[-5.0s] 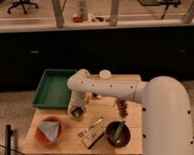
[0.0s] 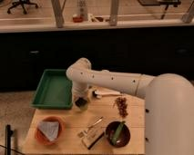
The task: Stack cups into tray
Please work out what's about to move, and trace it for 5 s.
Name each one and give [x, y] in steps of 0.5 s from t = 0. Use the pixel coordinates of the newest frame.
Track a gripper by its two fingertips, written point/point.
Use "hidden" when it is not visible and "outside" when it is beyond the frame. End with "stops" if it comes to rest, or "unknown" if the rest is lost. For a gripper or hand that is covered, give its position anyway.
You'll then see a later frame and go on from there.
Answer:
green paper cup with dark interior: [82, 104] [80, 103] [79, 101] [77, 99] [74, 96] [70, 92] [66, 91] [62, 91] [59, 90] [59, 91] [58, 93]
robot's right gripper: [81, 105]/[79, 106] [80, 104]/[77, 104] [78, 103]/[76, 103] [77, 101]/[75, 101] [74, 98]/[72, 98] [70, 94]/[68, 95] [65, 92]/[63, 93] [60, 92]/[58, 93] [59, 92]/[56, 93] [58, 93]/[55, 94] [58, 95]/[54, 96]

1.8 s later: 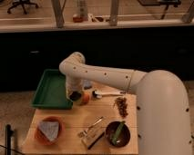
green paper cup with dark interior: [76, 98] [72, 93] [68, 91] [64, 91] [59, 90] [59, 90] [58, 92] [58, 93] stops
robot's right gripper: [76, 99]/[73, 100] [72, 95]/[70, 96] [68, 93]/[66, 93] [62, 92]/[60, 93] [59, 92]/[57, 93] [58, 93]/[56, 93] [57, 94]/[55, 95] [61, 95]/[50, 98] [65, 93]/[46, 98] stops

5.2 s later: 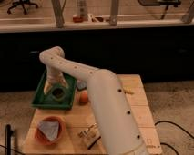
robot's right gripper: [65, 91]/[45, 97] [65, 89]/[45, 95] [64, 88]/[44, 94] [64, 86]/[44, 93] [66, 85]/[45, 91] stops

